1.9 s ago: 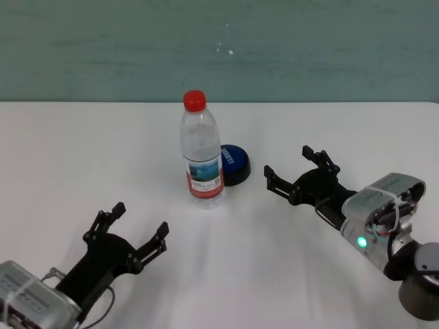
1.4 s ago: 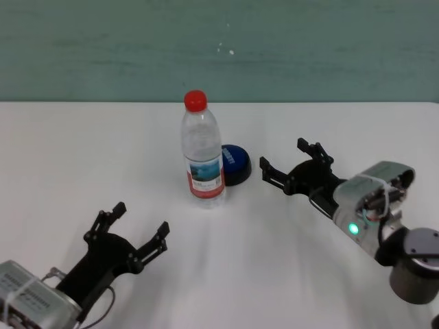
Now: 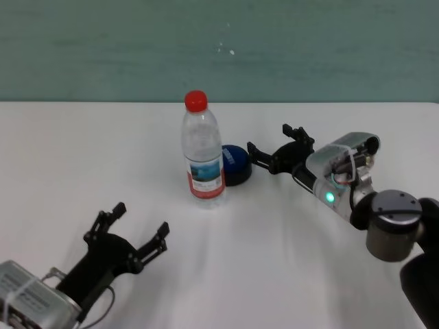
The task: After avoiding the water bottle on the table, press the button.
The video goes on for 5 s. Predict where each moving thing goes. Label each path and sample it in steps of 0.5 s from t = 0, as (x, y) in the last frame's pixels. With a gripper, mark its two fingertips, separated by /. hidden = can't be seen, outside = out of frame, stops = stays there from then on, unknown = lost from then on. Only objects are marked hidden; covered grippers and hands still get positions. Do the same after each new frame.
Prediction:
robot's right gripper: (248, 137)/(282, 120) (243, 134)/(277, 118) (236, 135)/(270, 119) (226, 139)/(259, 121) (225, 141)/(258, 124) (226, 142)/(259, 125) (228, 140)/(261, 123) (229, 142)/(262, 126) (231, 148)/(263, 132) (232, 151)/(264, 136) (231, 143)/(263, 128)

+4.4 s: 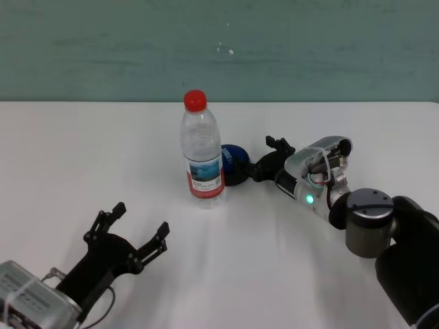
robot's right gripper: (232, 151)/(264, 135) (231, 147)/(263, 131) (232, 127)/(266, 111) (243, 117)/(279, 101) (265, 114)/(302, 98) (285, 119)/(326, 102) (292, 139)/(333, 121) (285, 153)/(326, 136) (271, 166)/(311, 149) (261, 178)/(298, 162) (260, 184)/(296, 169)

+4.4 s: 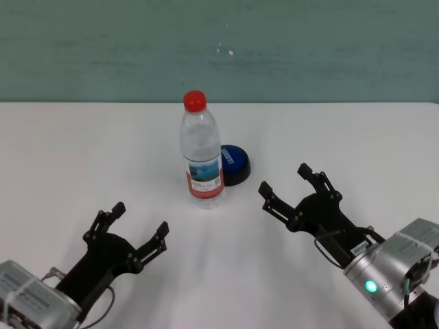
robot's right gripper: (262, 177)/(300, 160) (260, 183)/(296, 168) (259, 188)/(295, 171) (256, 192)/(294, 173) stops

